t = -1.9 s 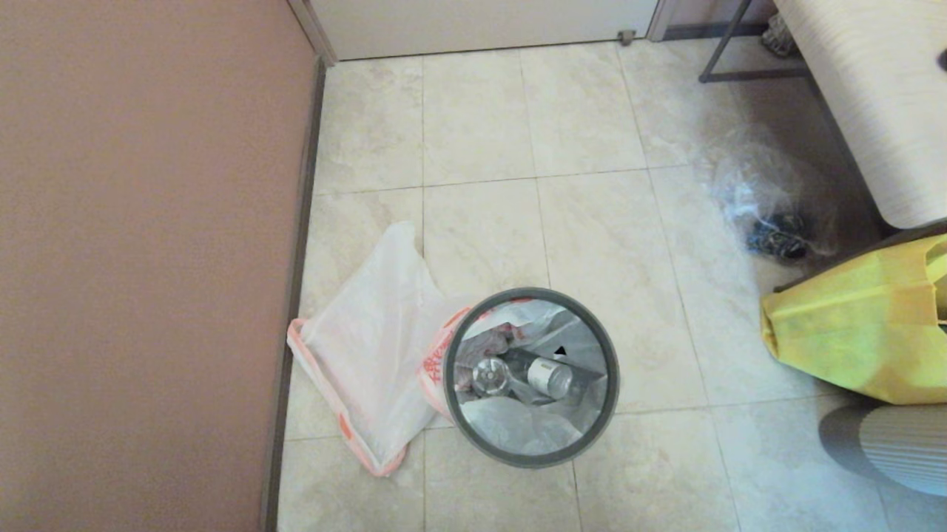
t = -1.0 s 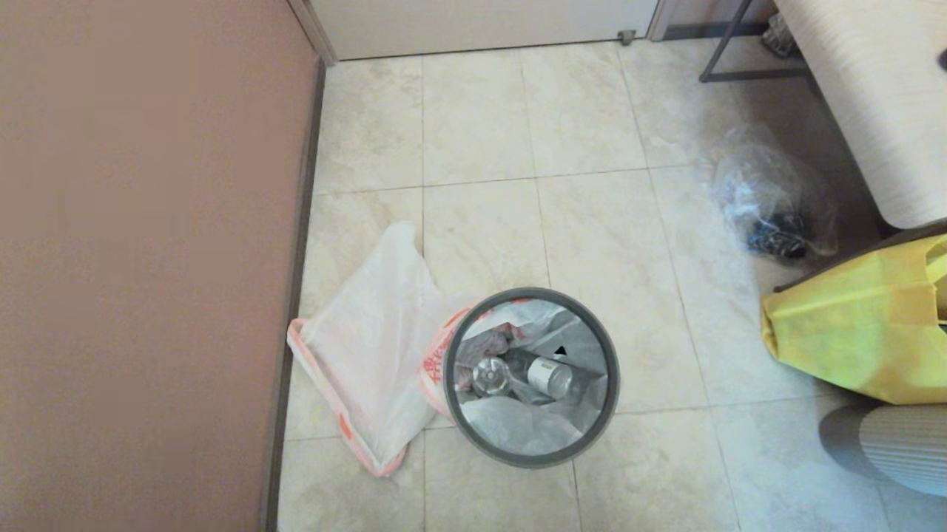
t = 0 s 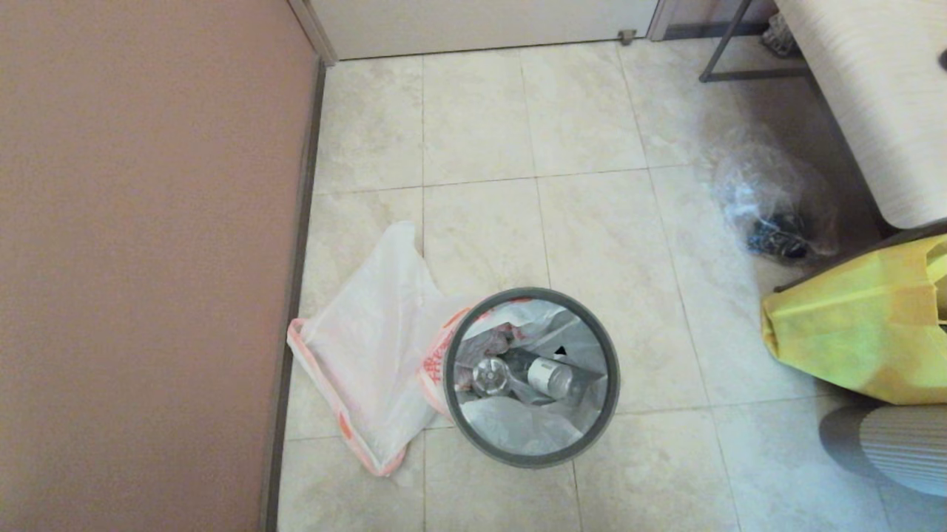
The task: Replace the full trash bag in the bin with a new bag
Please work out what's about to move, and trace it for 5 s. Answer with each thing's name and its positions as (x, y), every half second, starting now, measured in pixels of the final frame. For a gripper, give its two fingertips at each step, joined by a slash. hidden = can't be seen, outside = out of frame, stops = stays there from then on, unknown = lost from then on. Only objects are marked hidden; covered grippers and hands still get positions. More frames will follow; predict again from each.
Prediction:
gray bin retaining ring: (531, 378) (531, 378) (531, 378) (531, 378) (531, 380) (530, 383) (530, 386) (539, 414) (598, 441) (725, 465) (706, 446)
robot's right gripper: outside (873, 393)/(875, 392) (706, 377)/(708, 376) (638, 360)/(639, 359) (598, 343)/(633, 331) (613, 344)/(615, 343) (609, 342)/(611, 341) (620, 364)/(623, 363) (712, 389)/(715, 388) (830, 426)/(833, 426) (786, 427)/(788, 427)

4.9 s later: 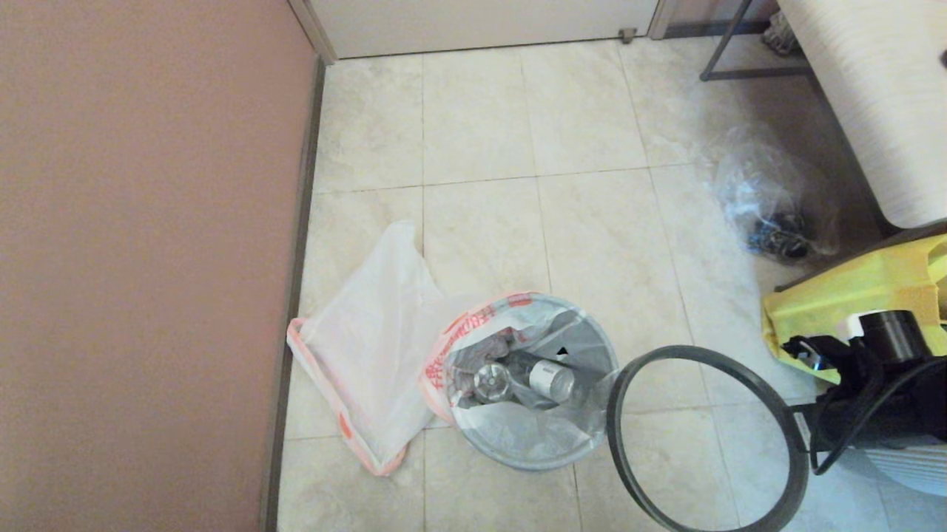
gray bin retaining ring: (707, 445) (697, 451) (694, 454) (681, 457) (669, 461) stops
robot's right gripper: (793, 426)/(796, 426) (768, 438)/(770, 438) (766, 443)/(768, 443) (774, 458)/(803, 452) (819, 473)/(848, 468) (881, 473)/(883, 472) outside outside outside outside outside

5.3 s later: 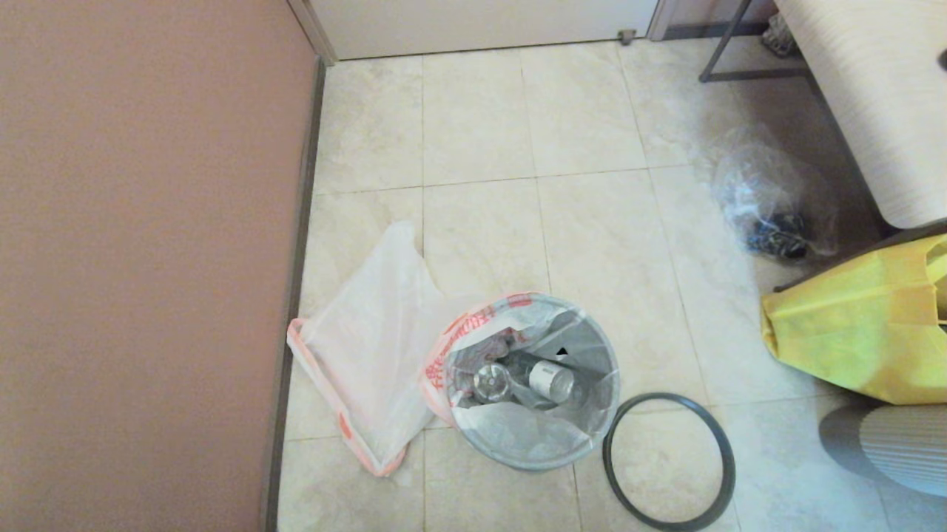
robot's left gripper: outside outside (143, 423)/(145, 424) (300, 400)/(301, 401) (383, 388)/(384, 389) (401, 375)/(425, 387) (411, 361)/(450, 376) (440, 373)/(459, 380) (443, 390)/(443, 390) (437, 402)/(437, 402) (467, 386)/(467, 386)

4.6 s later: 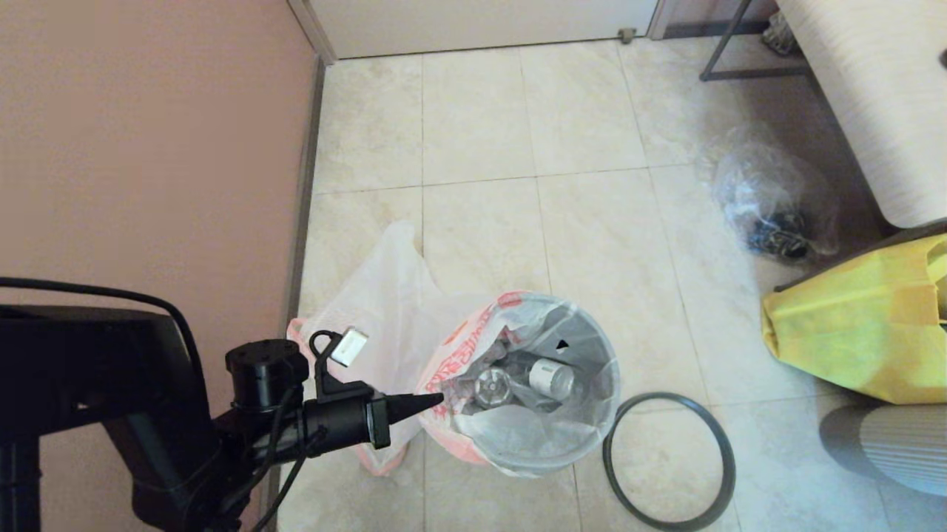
full white trash bag with red print: (521, 384) (528, 381) (506, 369) (506, 339) (486, 314) (456, 287) (456, 217) (550, 178) (694, 219) (701, 305) (657, 323)
black round trash bin: (531, 381) (528, 381) (496, 379) (487, 378) stops
robot's left gripper: (440, 398)/(441, 398) (471, 379)/(471, 379) (462, 308)/(462, 308) (461, 186)/(462, 185) (416, 133)/(417, 132) (321, 94)/(323, 93) outside outside outside (773, 214)/(774, 214) (726, 260)/(728, 261)

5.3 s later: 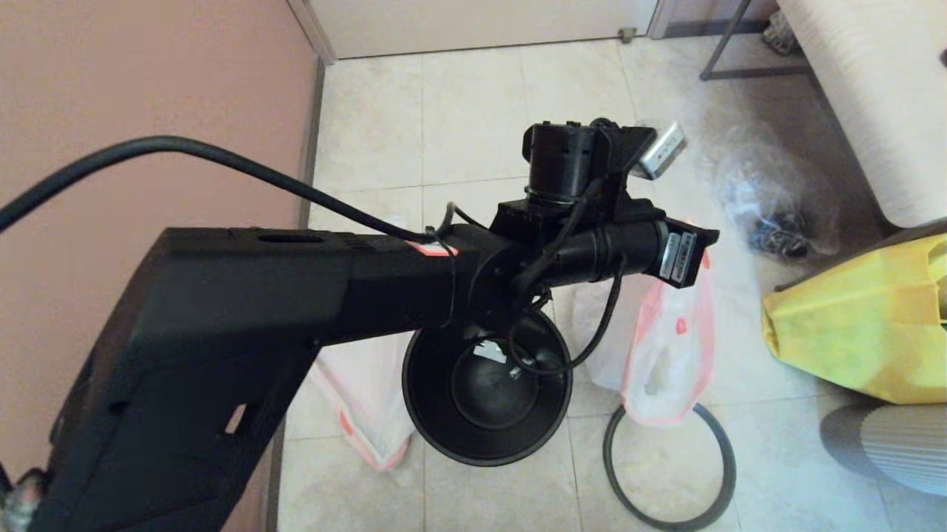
full white trash bag with red print: (645, 325) (620, 328) (603, 341) (621, 347) (624, 349) (624, 350) (624, 350) (624, 350) (624, 350) (621, 350) (615, 349)
robot's left gripper: (710, 234)/(721, 238) (686, 220)/(745, 242) (670, 276)/(743, 315) (676, 343)/(742, 398) (635, 359)/(691, 409) (604, 373)/(665, 428) (584, 356)/(618, 380) (461, 331)/(462, 331) (368, 339)/(369, 340) (326, 342)/(327, 342) (310, 357)/(311, 357)
robot's right gripper: outside outside outside outside outside outside outside outside outside (771, 367)/(772, 367) (641, 352)/(642, 352)

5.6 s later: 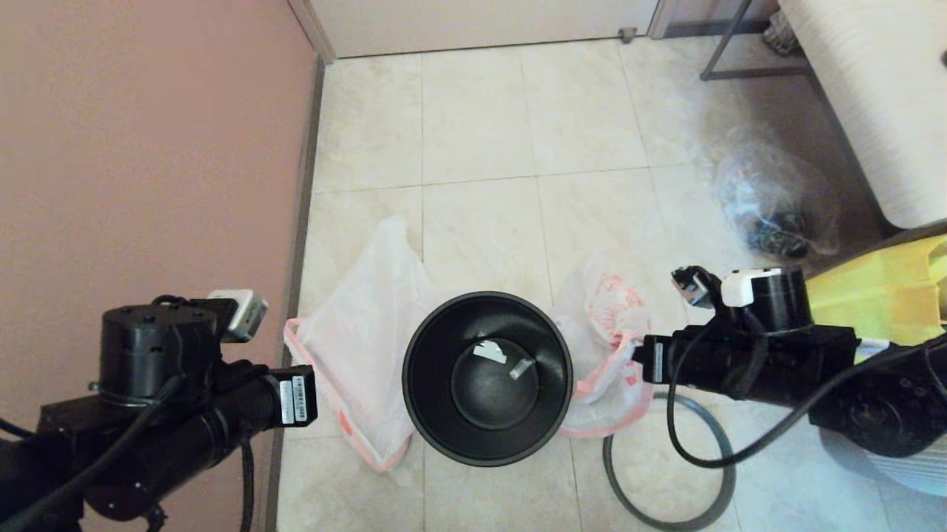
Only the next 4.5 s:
full white trash bag with red print: (608, 347) (608, 348) (618, 349) (630, 352) (639, 355) stops
robot's left gripper: (306, 369)/(307, 369) (300, 381)/(302, 381) (301, 371)/(302, 371) (297, 371)/(298, 371) (291, 379)/(293, 379) (278, 373)/(280, 373) (270, 376)/(271, 376) (264, 371)/(266, 371) (257, 384)/(259, 384) (271, 377)/(273, 377)
robot's right gripper: (624, 351)/(625, 351) (583, 370)/(584, 370) (633, 332)/(634, 332) (675, 366)/(676, 366) (712, 375)/(713, 376) (801, 376)/(803, 376) outside outside outside outside

